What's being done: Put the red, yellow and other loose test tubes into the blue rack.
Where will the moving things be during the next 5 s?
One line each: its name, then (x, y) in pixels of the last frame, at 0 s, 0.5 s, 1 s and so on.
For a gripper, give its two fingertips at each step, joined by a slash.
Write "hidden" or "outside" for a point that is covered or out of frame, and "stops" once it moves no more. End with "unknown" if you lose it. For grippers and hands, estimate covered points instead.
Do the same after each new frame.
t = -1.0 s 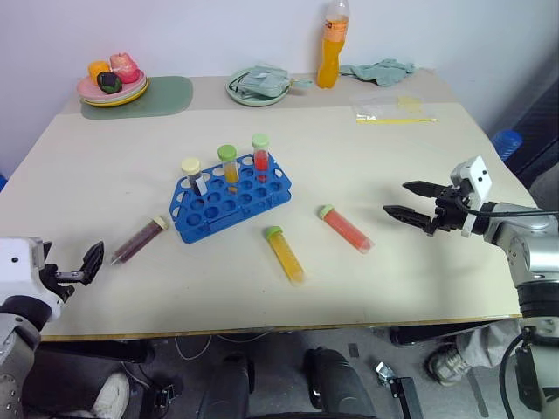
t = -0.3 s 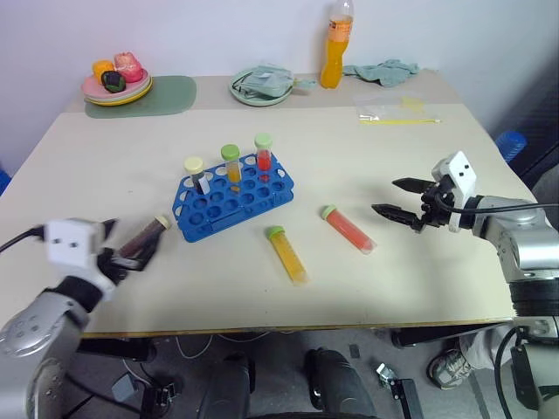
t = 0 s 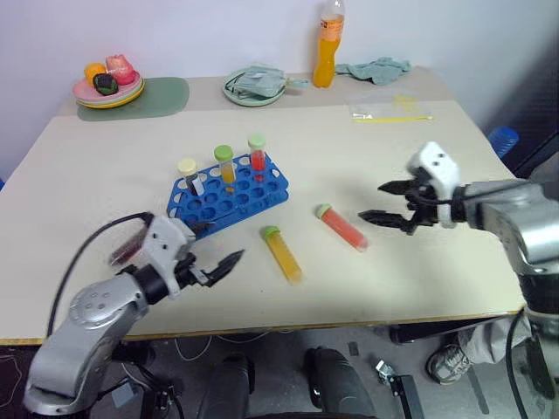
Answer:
red test tube with green cap: (342, 227) (347, 228) (346, 227) (280, 169) (269, 160) (267, 164) (268, 168) (273, 177) (270, 177) stops
yellow test tube with green cap: (282, 255) (286, 255) (285, 255) (283, 255) (282, 255) (280, 255) (281, 255) (283, 255) (282, 255) (283, 256) (268, 220)
left gripper: (215, 223)/(245, 250) (238, 244)/(265, 273) (238, 244)/(267, 275) (220, 228)/(252, 250) (219, 210)/(255, 233) (220, 210)/(256, 232) (218, 212)/(254, 234) (205, 225)/(238, 246) (198, 243)/(228, 268) (203, 256)/(232, 284) (191, 246)/(223, 270)
right gripper: (357, 215)/(377, 188) (327, 218)/(342, 209) (334, 225)/(344, 215) (270, 167)/(286, 157) (260, 155)/(276, 148) (258, 157)/(274, 152) (259, 162)/(278, 152) (274, 197)/(300, 174) (280, 240)/(299, 220) (274, 245)/(286, 230) (256, 211)/(270, 201)

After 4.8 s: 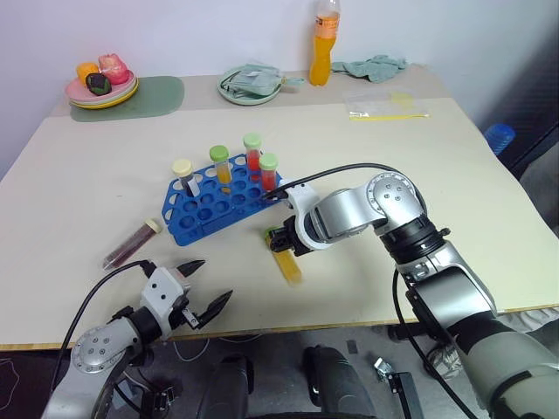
yellow test tube with green cap: (283, 256) (246, 166) (234, 168) (230, 171) (232, 177) (233, 183) (233, 188) (232, 190) (235, 190) (240, 189) (243, 189)
dark brown test tube with cream cap: (132, 244) (129, 244) (131, 244) (132, 244) (132, 244) (132, 244) (130, 245) (123, 241) (109, 208) (165, 201) (202, 196)
left gripper: (205, 260)/(233, 290) (169, 224)/(209, 240) (176, 221)/(217, 236) (181, 215)/(222, 231) (183, 215)/(224, 230) (174, 218)/(210, 233) (154, 225)/(177, 237) (131, 227)/(149, 239) (111, 199)/(125, 206) (156, 190)/(175, 194) (189, 184)/(210, 187)
right gripper: (271, 247)/(280, 237) (235, 157)/(254, 148) (222, 161)/(240, 154) (219, 165)/(236, 158) (223, 172)/(238, 165) (227, 187)/(242, 172) (232, 210)/(245, 175) (235, 229)/(251, 182) (242, 228)/(260, 185) (257, 228)/(278, 194) (263, 230)/(285, 199)

